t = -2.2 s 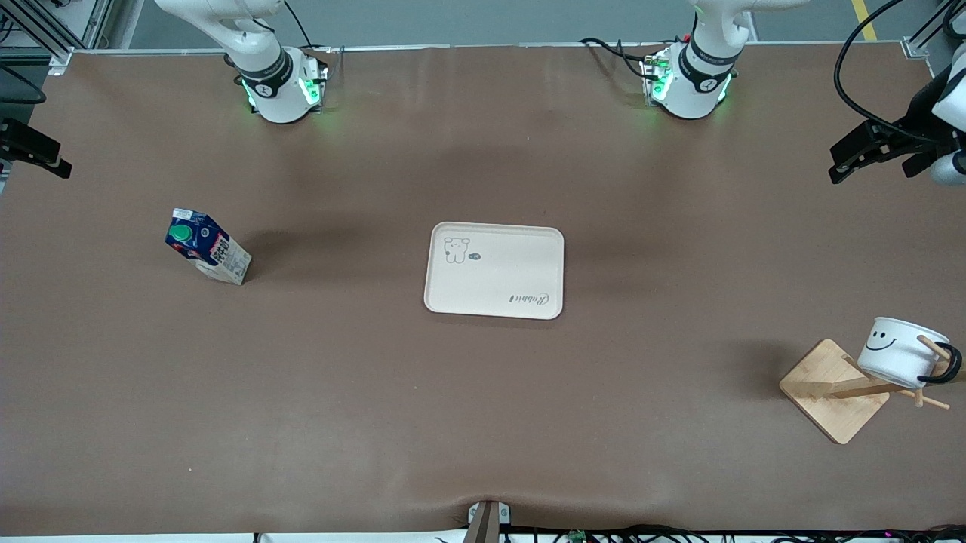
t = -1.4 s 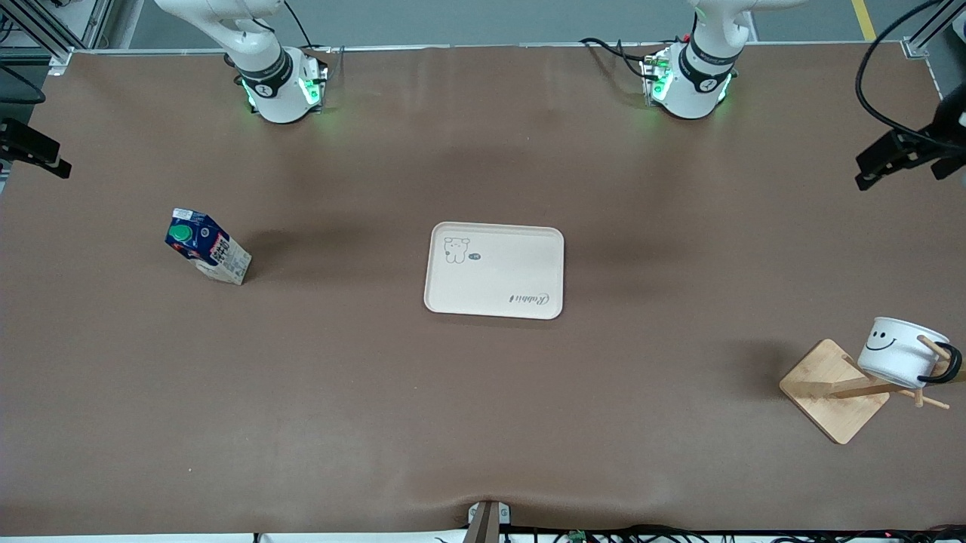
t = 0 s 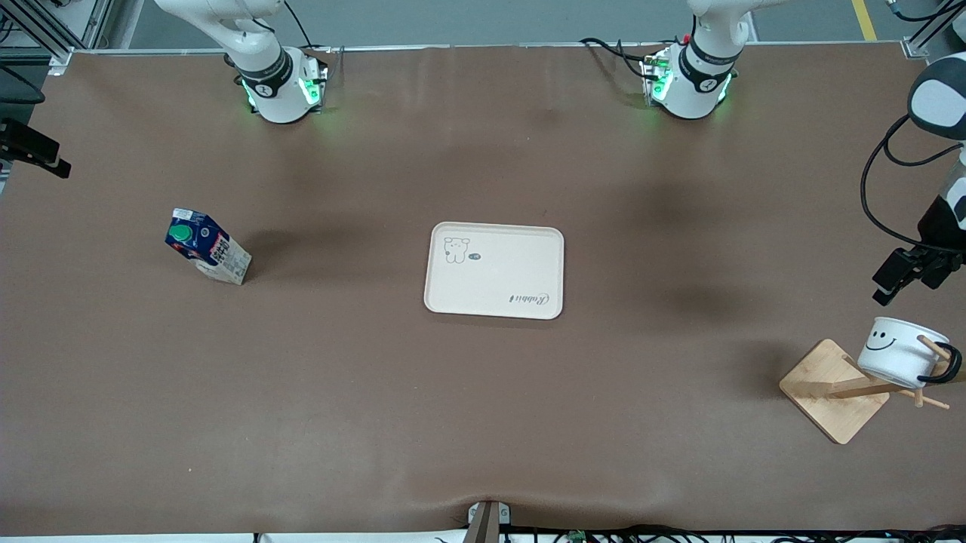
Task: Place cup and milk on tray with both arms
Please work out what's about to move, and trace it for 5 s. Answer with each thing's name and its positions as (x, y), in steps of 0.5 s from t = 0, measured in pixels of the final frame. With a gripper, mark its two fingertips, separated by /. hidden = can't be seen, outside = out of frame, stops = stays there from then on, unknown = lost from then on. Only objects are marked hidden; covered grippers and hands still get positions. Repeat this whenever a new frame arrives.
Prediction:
white smiley mug: (906, 351) (906, 351) (906, 352) (905, 353) (904, 356) (900, 361) (893, 359) (843, 346) (763, 325) (694, 308) hidden
robot's left gripper: (882, 302)/(927, 286) (877, 326)/(918, 311) (871, 339)/(903, 328) (868, 338)/(894, 333) (866, 339)/(885, 335) (861, 340)/(866, 339) (858, 340)/(862, 340) (840, 323)/(844, 324) (785, 301)/(789, 301) (649, 279)/(653, 278) (556, 263)/(559, 262)

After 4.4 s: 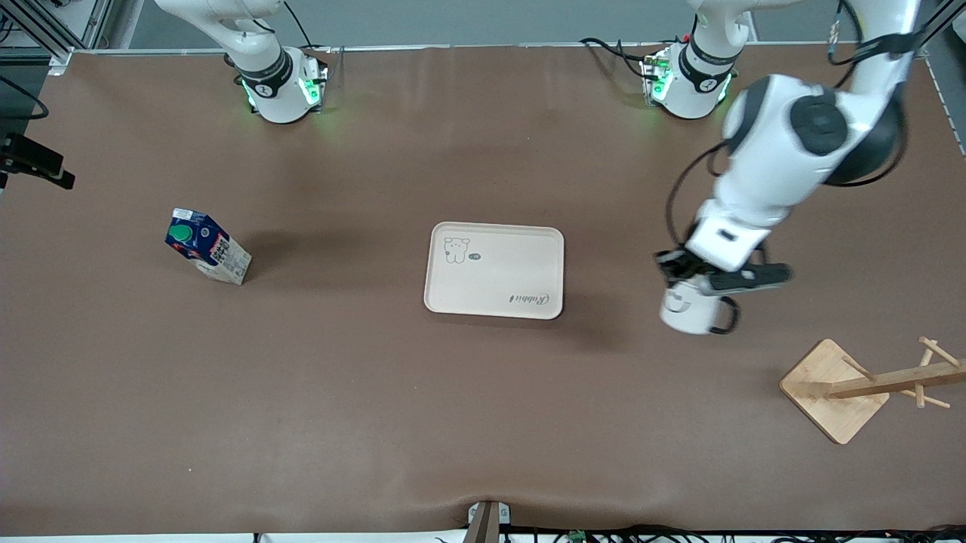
white smiley mug: (694, 308) hidden hidden hidden hidden (545, 246) stops
blue and white milk carton: (208, 247) (208, 247) (208, 247) (208, 247) (208, 247) (208, 247) (208, 247) (208, 247) (204, 247) (269, 241) (396, 245)
robot's left gripper: (669, 282)/(673, 282) (565, 264)/(568, 263) (525, 254)/(528, 253) (521, 237)/(524, 236) (512, 239)/(532, 233) (524, 261)/(565, 247) (648, 286)/(693, 263) (732, 268)/(782, 242) (792, 226)/(856, 216) (834, 186)/(905, 181) (842, 171)/(913, 166)
robot's right gripper: (5, 179)/(68, 180) (6, 182)/(69, 183) outside/(64, 183) (8, 191)/(70, 193) (62, 228)/(116, 230) (121, 247)/(167, 249) (152, 226)/(193, 231) (172, 219)/(210, 228) (174, 221)/(203, 227) (235, 215)/(267, 215) (385, 220)/(416, 227)

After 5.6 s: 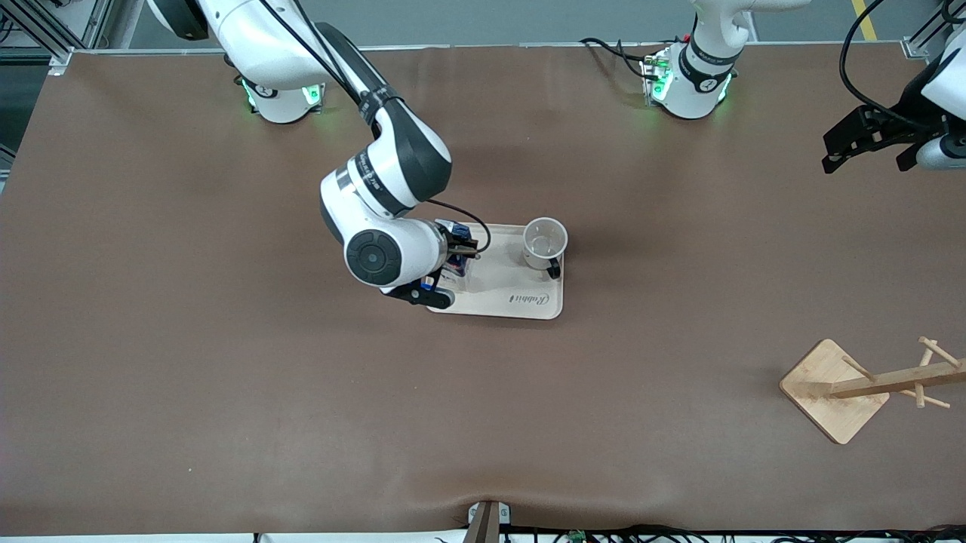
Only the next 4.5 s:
robot's right gripper: (436, 235)/(466, 241) (435, 235)/(464, 238) (436, 235)/(465, 237) (428, 234)/(471, 238) (393, 241)/(439, 247) (274, 254)/(324, 257) (92, 240)/(153, 246) (6, 194)/(70, 206) (38, 164)/(97, 174) outside/(53, 161)

